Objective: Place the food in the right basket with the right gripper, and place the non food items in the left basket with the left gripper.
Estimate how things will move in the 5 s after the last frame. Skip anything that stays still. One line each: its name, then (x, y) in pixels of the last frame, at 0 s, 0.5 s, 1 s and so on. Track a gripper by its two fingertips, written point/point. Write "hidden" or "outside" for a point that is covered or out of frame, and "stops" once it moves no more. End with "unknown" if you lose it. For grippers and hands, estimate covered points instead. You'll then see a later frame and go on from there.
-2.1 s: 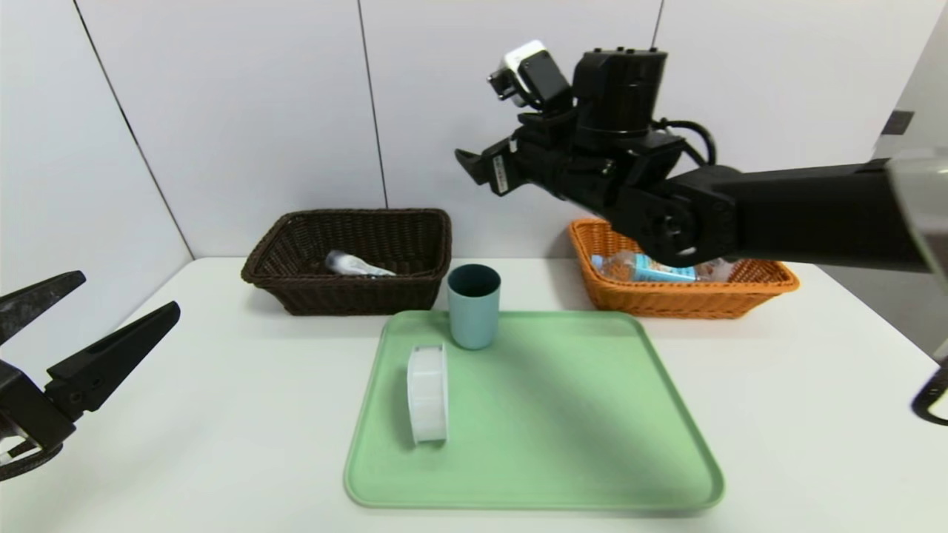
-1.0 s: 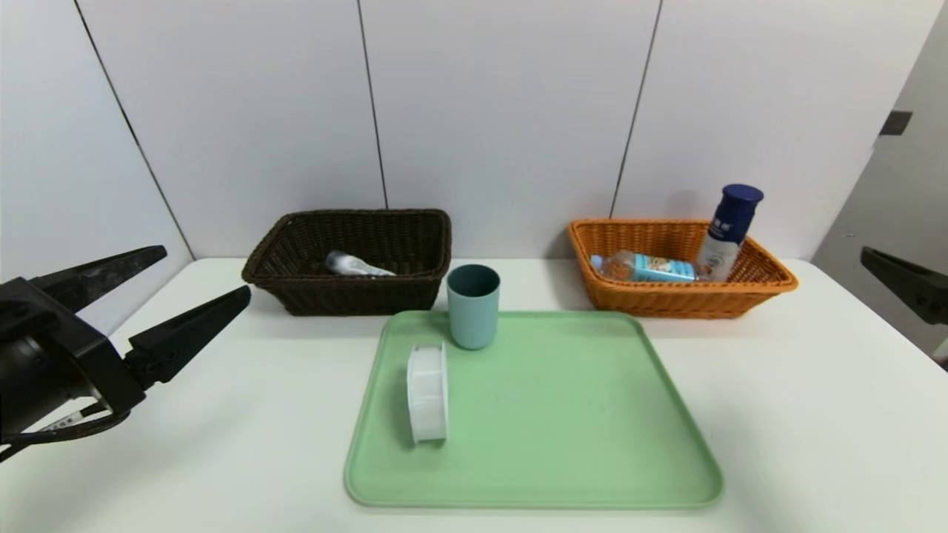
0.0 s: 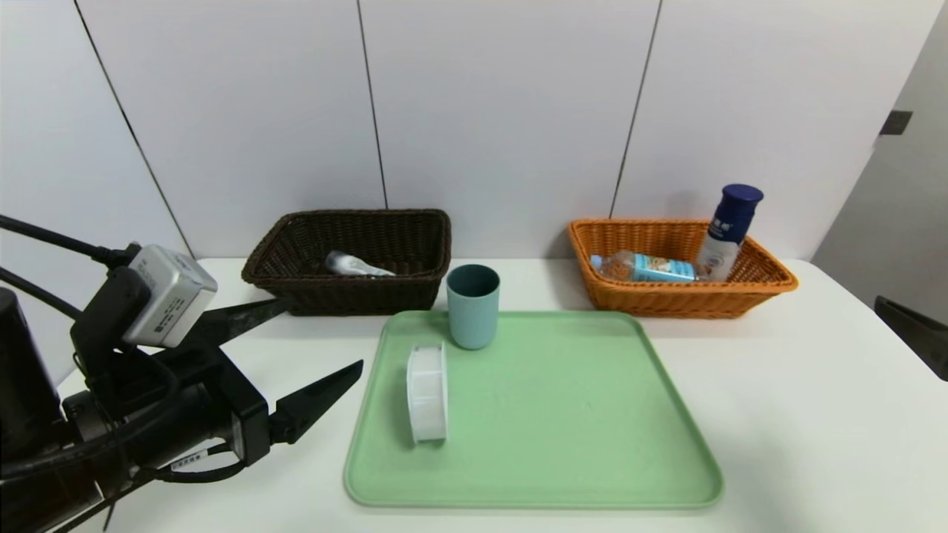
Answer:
robot's left gripper: (293, 309)/(360, 365) (247, 294)/(312, 361) (241, 322)/(300, 394) (327, 272)/(406, 328) (351, 288)/(453, 316) (380, 330)/(488, 350) (374, 344)/(472, 365) (362, 340)/(453, 356) (364, 345)/(452, 361) (375, 357)/(462, 375) (381, 367)/(466, 386)
robot's right gripper: (894, 298)/outside (882, 312)/outside (875, 326)/outside (876, 350)/outside (877, 371)/outside (880, 382)/outside (886, 394)/outside (883, 408)/outside (879, 421)/outside stops

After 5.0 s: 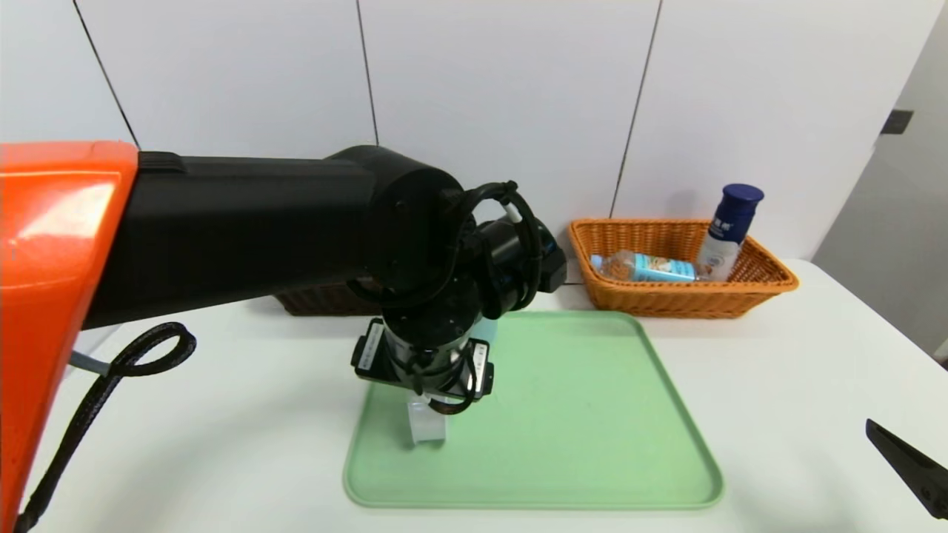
white round container: (428, 394) (428, 394) (428, 394) (428, 395) (427, 382) (407, 319) (378, 267) (352, 245) (327, 223) (314, 221) (314, 236)
robot's left gripper: (381, 367)/(466, 386) (387, 373)/(471, 392) (395, 364)/(471, 380) (420, 372)/(445, 377) (419, 369)/(445, 374) (399, 316)/(426, 320) (358, 200)/(383, 205) (317, 165)/(339, 169) (308, 185)/(329, 189) (303, 203)/(323, 206) (303, 214)/(323, 217)
robot's right gripper: (880, 420)/outside (883, 425)/outside (884, 429)/outside (885, 431)/outside (885, 431)/outside (884, 433)/outside (883, 440)/outside (888, 438)/outside (893, 392)/outside (872, 274)/outside (842, 264)/outside

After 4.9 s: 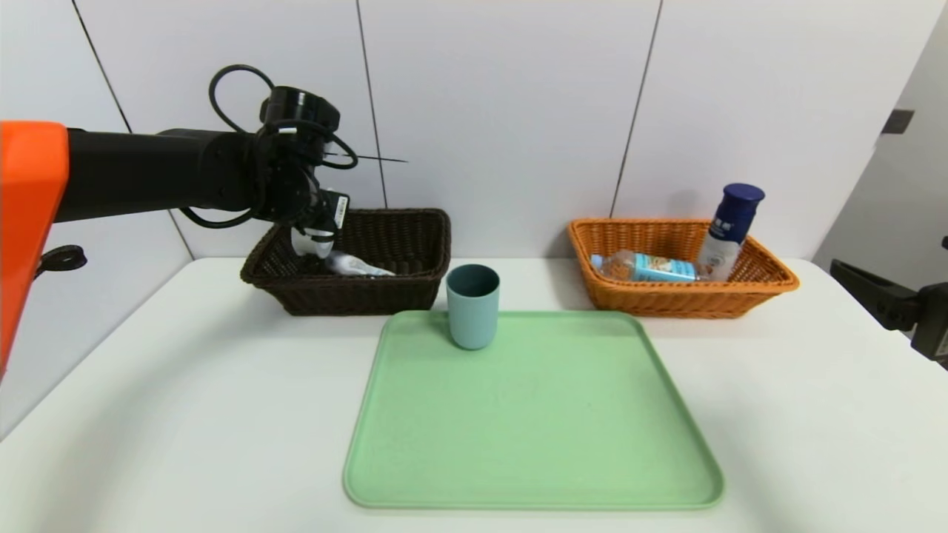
white round container: (313, 232) (318, 245) (326, 250) (318, 261) (318, 261) hidden hidden hidden hidden (318, 261) (318, 261)
robot's left gripper: (303, 211)/(323, 215) (288, 212)/(328, 219) (289, 185)/(346, 197) (330, 177)/(397, 196) (368, 173)/(442, 197) (396, 233)/(477, 252) (388, 268)/(467, 277) (391, 288)/(469, 295) (405, 315)/(482, 328) (423, 334)/(494, 353) (438, 331)/(506, 348)
robot's right gripper: (847, 262)/outside (833, 272)/(943, 254) (825, 288)/(933, 270) (820, 313)/(925, 293) (820, 335)/(925, 313) (823, 342)/(929, 317) (821, 353)/(926, 327) (819, 358)/(923, 333) (816, 357)/(919, 332) stops

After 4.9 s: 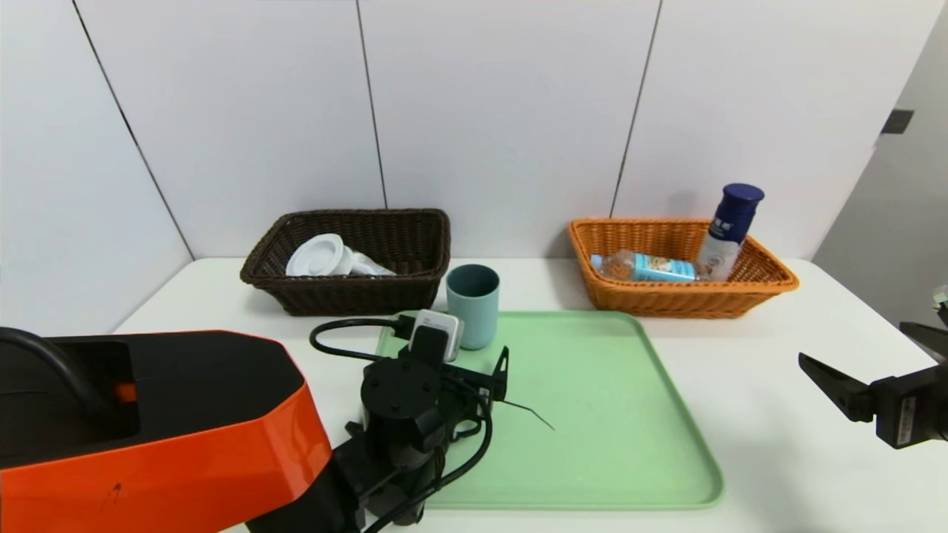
light blue cup: (472, 306) (472, 306) (472, 306) (464, 304) (462, 297) (465, 254) (421, 172) (358, 143) (373, 165) (383, 192) (387, 204)
robot's left gripper: (437, 334)/(505, 351) (436, 314)/(503, 327) (438, 301)/(503, 314) (447, 300)/(490, 308) (447, 296)/(488, 304) (450, 257)/(497, 268) (402, 169)/(452, 179) (339, 134)/(383, 140) (357, 163)/(396, 168) (371, 190)/(407, 195) (374, 205)/(408, 210)
robot's right gripper: (812, 353)/(914, 329) (807, 358)/(908, 333) (805, 363)/(904, 338) (803, 365)/(902, 340) (803, 365)/(902, 340) (803, 366)/(901, 341) (805, 357)/(904, 332) (807, 313)/(910, 289) (807, 279)/(911, 257) (804, 280)/(907, 257) (799, 275)/(901, 252)

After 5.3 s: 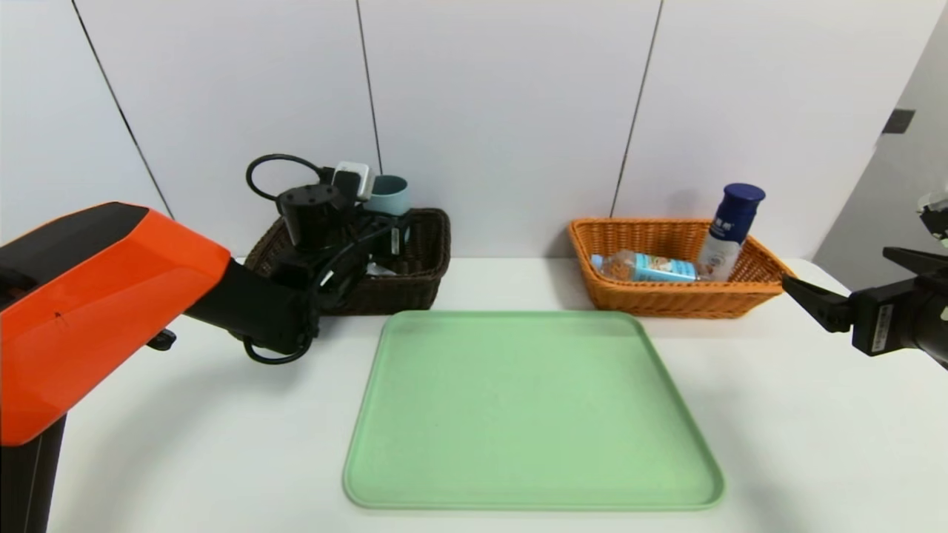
light blue cup: (388, 209) (402, 229) (410, 241) stops
robot's left gripper: (373, 208)/(408, 213) (364, 206)/(408, 212) (357, 200)/(409, 207) (326, 184)/(386, 191) (234, 192)/(305, 196) (138, 224)/(227, 227) (67, 279)/(174, 280) (11, 359)/(131, 351) outside/(88, 428) outside/(61, 458) outside/(46, 468)
robot's right gripper: (797, 276)/(898, 254) (796, 279)/(897, 257) (798, 279)/(900, 256) (799, 279)/(901, 257) (804, 282)/(908, 260) (821, 277)/(930, 254) (867, 299)/outside (910, 377)/outside outside outside outside

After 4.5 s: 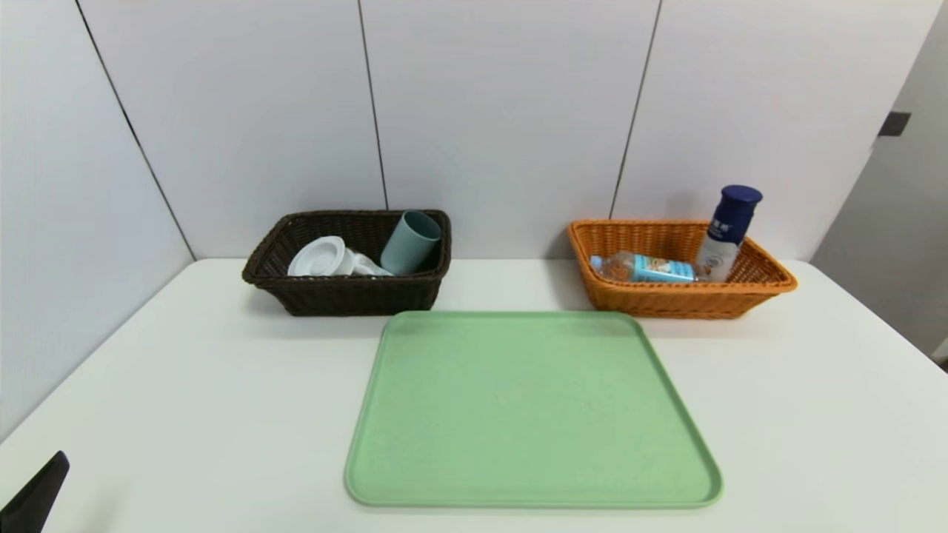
robot's left gripper: outside/(60, 460) outside/(45, 470) outside/(25, 500) outside outside outside outside outside outside outside outside

